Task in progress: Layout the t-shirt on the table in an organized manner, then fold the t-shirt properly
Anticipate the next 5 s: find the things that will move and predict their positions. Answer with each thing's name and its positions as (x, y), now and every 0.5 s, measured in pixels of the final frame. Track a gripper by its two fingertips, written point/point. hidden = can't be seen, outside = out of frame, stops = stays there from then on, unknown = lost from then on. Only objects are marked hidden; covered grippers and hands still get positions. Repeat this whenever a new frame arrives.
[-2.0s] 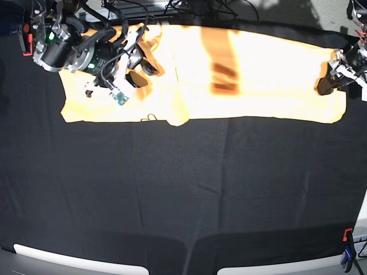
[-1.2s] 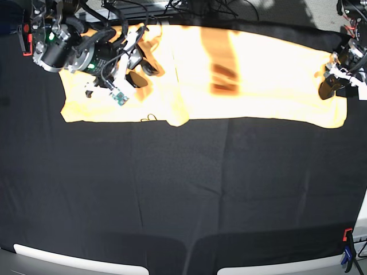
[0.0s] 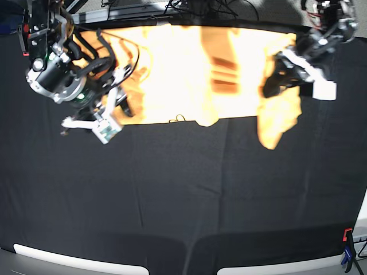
yellow t-shirt: (190, 77) (179, 75) (176, 75) (174, 75) (174, 75) (175, 75) (174, 75) (179, 78) (196, 82) (217, 82) (218, 82)
robot's left gripper: (262, 94)/(261, 93) (216, 78)/(216, 78) (191, 91)/(178, 80) (205, 110)/(191, 99) (281, 119)/(265, 112) (283, 119)/(267, 112) (282, 112)/(267, 106) (281, 104)/(266, 98) (281, 90)/(266, 85) (279, 75)/(265, 70) (279, 74)/(265, 69)
robot's right gripper: (130, 117)/(119, 127) (55, 146)/(42, 151) (57, 139)/(45, 143) (67, 126)/(56, 130) (79, 89)/(71, 91) (107, 82)/(100, 85) (109, 87)/(108, 88) (91, 105)/(90, 105) (172, 109)/(171, 110) (256, 109)/(255, 110) (299, 101)/(287, 115)

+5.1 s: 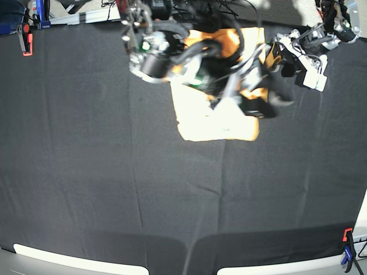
yellow t-shirt: (217, 82) (216, 82) (216, 82) (216, 82) (229, 80) (232, 77) (230, 77) (230, 77) (232, 78) stops
robot's left gripper: (281, 74)/(266, 69) (280, 92)/(267, 85) (224, 90)/(209, 74) (212, 76)/(212, 76) (279, 59)/(279, 58) (282, 37)/(281, 37) (274, 41)/(267, 36) (275, 36)/(270, 33) (287, 59)/(284, 58) (288, 60)/(285, 59) (281, 40)/(277, 37)
robot's right gripper: (306, 99)/(294, 115) (220, 166)/(204, 175) (105, 147)/(91, 150) (99, 148)/(85, 150) (100, 148)/(86, 150) (104, 149)/(91, 151) (183, 150)/(183, 150) (193, 134)/(193, 134) (199, 124)/(199, 124) (189, 127)/(189, 127) (187, 141)/(187, 141)

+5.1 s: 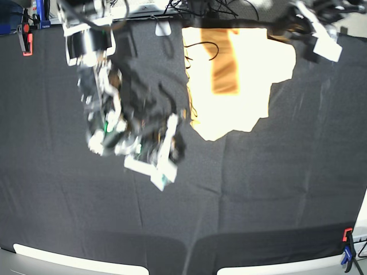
yellow t-shirt: (233, 78) (233, 79) (235, 82) (247, 87) stops
robot's left gripper: (272, 34)/(269, 32) (243, 28)/(243, 28) (258, 46)/(258, 46) (289, 83)/(289, 83) (292, 108)/(292, 108) (308, 114)/(308, 114) (305, 100)/(305, 100) (305, 100)/(305, 100) (306, 97)/(306, 97) (298, 97)/(298, 97) (298, 99)/(298, 99)
robot's right gripper: (187, 151)/(187, 151) (193, 154)/(193, 154) (202, 137)/(202, 137) (210, 104)/(210, 104) (216, 73)/(216, 73) (217, 124)/(206, 138) (222, 119)/(212, 129) (215, 127)/(215, 127) (228, 159)/(217, 170) (238, 122)/(228, 133) (225, 109)/(216, 119)

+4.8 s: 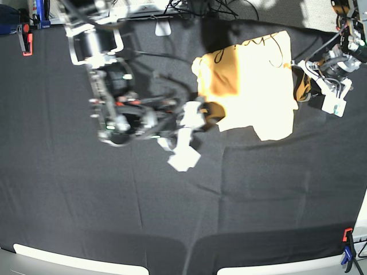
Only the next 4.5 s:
robot's left gripper: (298, 98)/(298, 98) (298, 99)/(298, 99) (298, 99)/(298, 99) (290, 98)/(290, 98) (292, 110)/(290, 109) (328, 70)/(328, 70) (324, 20)/(324, 20) outside outside outside
robot's right gripper: (229, 117)/(220, 127) (225, 105)/(217, 113) (217, 124)/(217, 124) (221, 137)/(220, 138) (222, 142)/(212, 152) (171, 120)/(171, 120) (152, 14)/(152, 14) outside outside outside

